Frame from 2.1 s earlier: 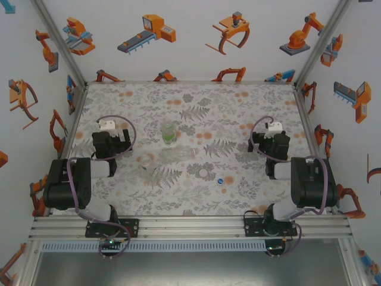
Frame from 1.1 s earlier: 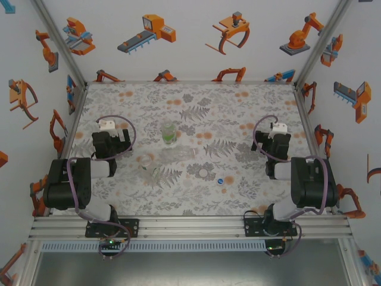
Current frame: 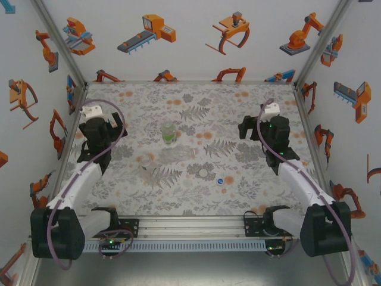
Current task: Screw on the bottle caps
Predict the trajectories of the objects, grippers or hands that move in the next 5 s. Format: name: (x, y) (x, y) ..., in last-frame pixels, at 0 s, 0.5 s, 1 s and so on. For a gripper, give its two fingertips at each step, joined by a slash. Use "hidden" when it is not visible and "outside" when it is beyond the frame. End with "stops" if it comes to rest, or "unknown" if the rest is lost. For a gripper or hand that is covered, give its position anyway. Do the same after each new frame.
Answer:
clear bottle with green label: (169, 133) (169, 133) (169, 133) (169, 133) (169, 133) hidden hidden hidden hidden (208, 125) (208, 125)
robot's left gripper: (96, 123)/(117, 116) (99, 119)/(121, 113) (95, 128)/(117, 123) (95, 129)/(118, 124) (96, 129)/(118, 124) (95, 130)/(117, 124) (96, 129)/(118, 124) (122, 107)/(140, 111) (176, 111)/(183, 136) (198, 117)/(199, 145) (203, 118)/(203, 141)
robot's right gripper: (242, 117)/(259, 116) (192, 127)/(209, 121) (165, 127)/(182, 120) (159, 126)/(175, 120) (160, 126)/(174, 120) (161, 127)/(171, 123) (165, 125)/(174, 120) (186, 105)/(195, 98) (197, 118)/(202, 106) (201, 127)/(201, 113) (201, 128)/(201, 113)

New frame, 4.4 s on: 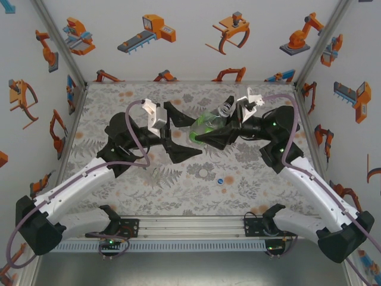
clear bottle with green label: (208, 125) (208, 125) (208, 125) (208, 125) (207, 126) (206, 127) (206, 126) (205, 125) (205, 126) (201, 125) (184, 120)
robot's left gripper: (196, 118)/(198, 146) (202, 117)/(202, 142) (206, 124)/(206, 139) (206, 123)/(205, 138) (204, 124)/(203, 139) (204, 124)/(203, 140) (208, 120)/(207, 142) (212, 121)/(211, 140) (212, 123)/(211, 139) (212, 123)/(211, 138) (203, 119)/(204, 133)
robot's right gripper: (201, 126)/(201, 112) (201, 128)/(201, 114) (202, 127)/(202, 113) (209, 129)/(212, 105) (210, 124)/(213, 104) (211, 121)/(213, 105) (208, 120)/(210, 104) (208, 120)/(210, 105) (208, 121)/(209, 106) (205, 122)/(207, 107) (205, 122)/(210, 103)

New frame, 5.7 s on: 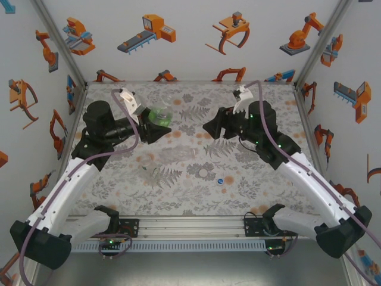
clear bottle with green label: (161, 113) (161, 117) (160, 121) stops
robot's left gripper: (164, 111)/(169, 122) (164, 118)/(168, 129) stops
robot's right gripper: (208, 115)/(219, 112) (208, 142)/(220, 141) (212, 158)/(223, 157) (216, 165)/(228, 165) (218, 167)/(228, 167) (211, 168)/(220, 169) (188, 168)/(196, 167) (182, 173)/(192, 171) stops

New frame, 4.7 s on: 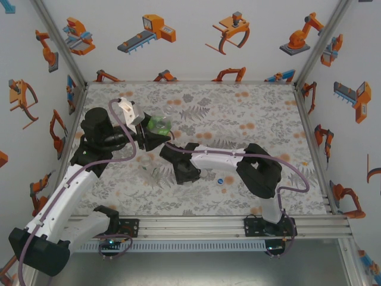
clear bottle with green label: (161, 122) (161, 122) (161, 122) (162, 123) (166, 129) (172, 141) (174, 148) (173, 153) (172, 155) stops
translucent white bottle cap: (188, 184) (188, 184) (188, 184) (188, 184) hidden hidden (195, 146) (193, 148) (190, 152) stops
robot's left gripper: (165, 119)/(168, 131) (165, 119)/(169, 131) (165, 119)/(169, 131) (166, 119)/(169, 131) (170, 124)/(173, 137) (176, 138)/(177, 151) (177, 145)/(177, 159) (178, 149)/(178, 163) (178, 151)/(178, 165) stops
robot's right gripper: (181, 174)/(190, 172) (180, 175)/(189, 173) (181, 175)/(188, 173) (185, 170)/(192, 169) (203, 139)/(210, 140) (203, 128)/(208, 124) (194, 142)/(196, 132) (186, 152)/(185, 141) (184, 156)/(183, 145) (183, 157)/(181, 146) (182, 158)/(181, 147)

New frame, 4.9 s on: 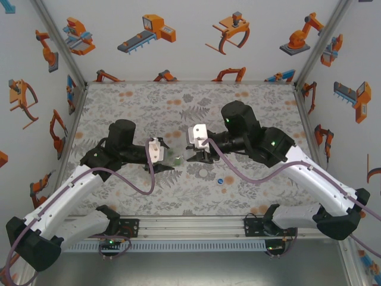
robot's right gripper: (182, 158)/(181, 147) (180, 153)/(181, 142) (183, 138)/(188, 135) (186, 135)/(192, 137) (195, 134)/(206, 132) (199, 156)/(204, 139) (193, 167)/(192, 149) (188, 166)/(187, 151) (187, 167)/(186, 153) (185, 158)/(186, 148) (188, 139)/(193, 136)

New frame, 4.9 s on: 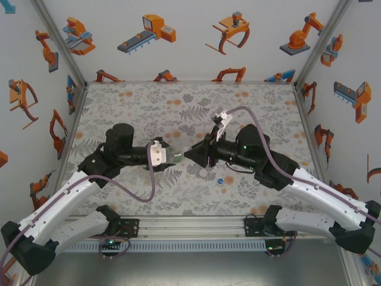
robot's right gripper: (186, 142)/(191, 137) (189, 136)/(195, 137) (201, 133)/(209, 126) (190, 163)/(190, 147) (185, 166)/(184, 152) (184, 163)/(184, 152) (185, 147)/(190, 140) (190, 136)/(196, 137) (189, 133)/(199, 134) (192, 148)/(199, 133) (185, 168)/(184, 150)

